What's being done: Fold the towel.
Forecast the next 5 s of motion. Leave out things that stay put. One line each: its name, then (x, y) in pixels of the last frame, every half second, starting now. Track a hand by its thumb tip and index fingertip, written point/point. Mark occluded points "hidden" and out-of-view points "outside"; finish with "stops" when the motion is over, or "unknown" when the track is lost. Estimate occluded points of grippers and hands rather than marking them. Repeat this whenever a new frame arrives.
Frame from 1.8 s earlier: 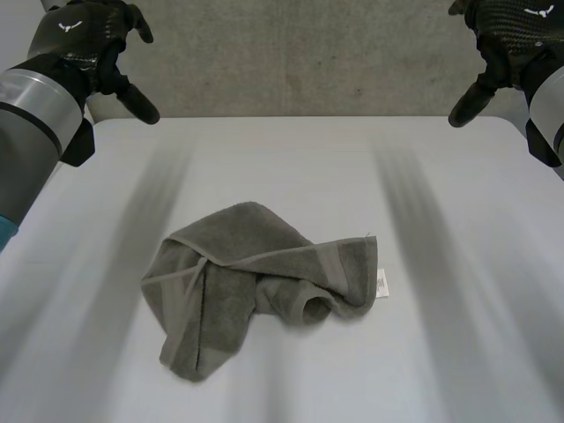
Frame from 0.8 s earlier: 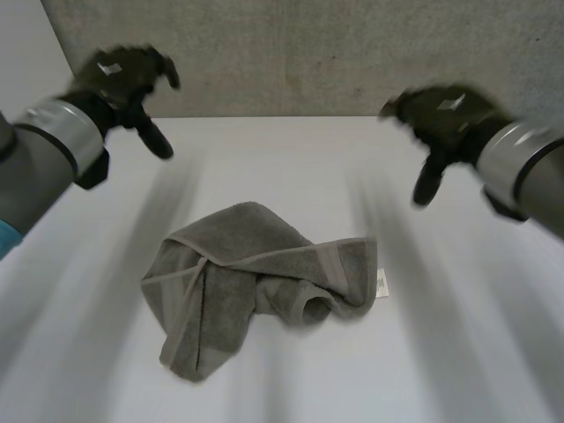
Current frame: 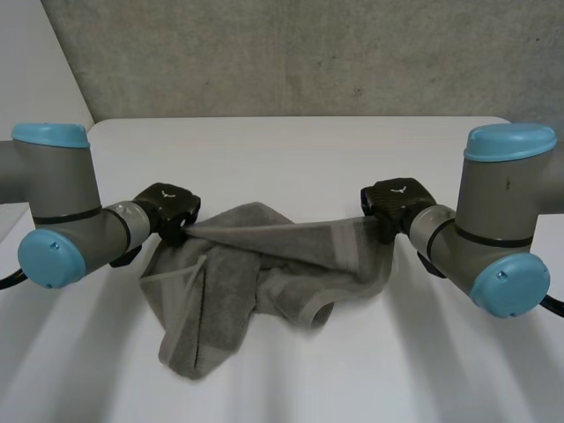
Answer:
grey towel: (252, 272) (251, 57) (269, 165) (278, 179) (287, 193) (291, 199) (286, 168) (271, 180) (255, 125) (257, 89) (271, 138)
left robot hand: (179, 241)/(189, 227) outside (176, 189)/(183, 177) (178, 206)/(186, 190) (180, 223)/(188, 204) (184, 225)/(192, 210) (150, 137)/(157, 121) (122, 90)/(128, 68) (104, 57)/(111, 42) (115, 81)/(122, 64) (134, 158)/(142, 142)
right robot hand: (385, 239)/(369, 216) outside (399, 164)/(383, 143) (415, 189)/(399, 168) (430, 215)/(415, 194) (436, 225)/(422, 206) (455, 162)/(442, 142) (472, 101)/(459, 76) outside (437, 49)/(426, 22) (446, 133)/(437, 110)

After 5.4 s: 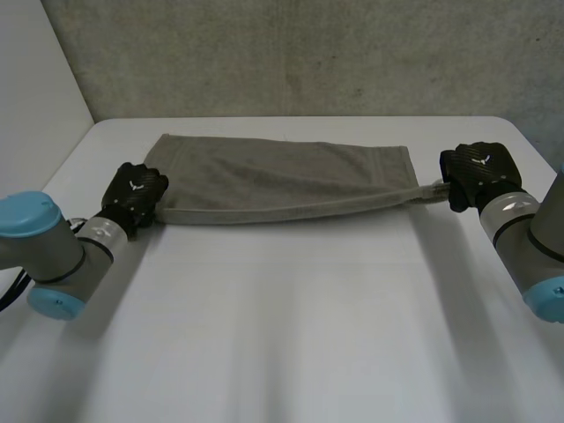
grey towel: (282, 177) (292, 179) (296, 203) (298, 211) (303, 204) (300, 211) (300, 211) (300, 211) (330, 215) (346, 218) (332, 221)
left robot hand: (150, 220)/(158, 204) (130, 216)/(138, 201) (99, 211)/(108, 195) (90, 191)/(99, 174) (140, 173)/(146, 152) (159, 185)/(162, 134) (154, 215)/(158, 161) (151, 220)/(154, 164) stops
right robot hand: (454, 200)/(446, 180) (482, 199)/(475, 179) (504, 218)/(492, 199) (514, 195)/(500, 175) (462, 169)/(450, 140) (452, 181)/(438, 125) (452, 246)/(433, 188) (454, 250)/(437, 209) (505, 227)/(492, 200) (419, 181)/(401, 152) (357, 203)/(333, 168)

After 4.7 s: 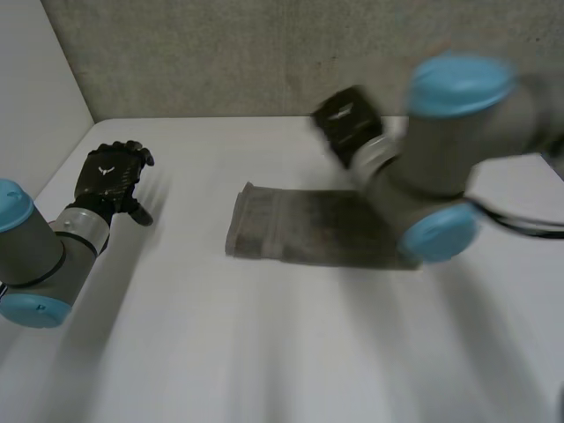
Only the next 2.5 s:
grey towel: (344, 219) (323, 223) (328, 224) (294, 213) (292, 223) (292, 223)
left robot hand: (150, 222)/(152, 164) (153, 223)/(157, 166) (160, 227)/(165, 169) (159, 226)/(164, 167) (189, 187)/(196, 122) (245, 220)/(256, 163)
right robot hand: (339, 157)/(317, 126) (369, 234)/(343, 196) (416, 253)/(400, 222) (272, 220)/(249, 192) (329, 238)/(297, 167) (339, 237)/(322, 172)

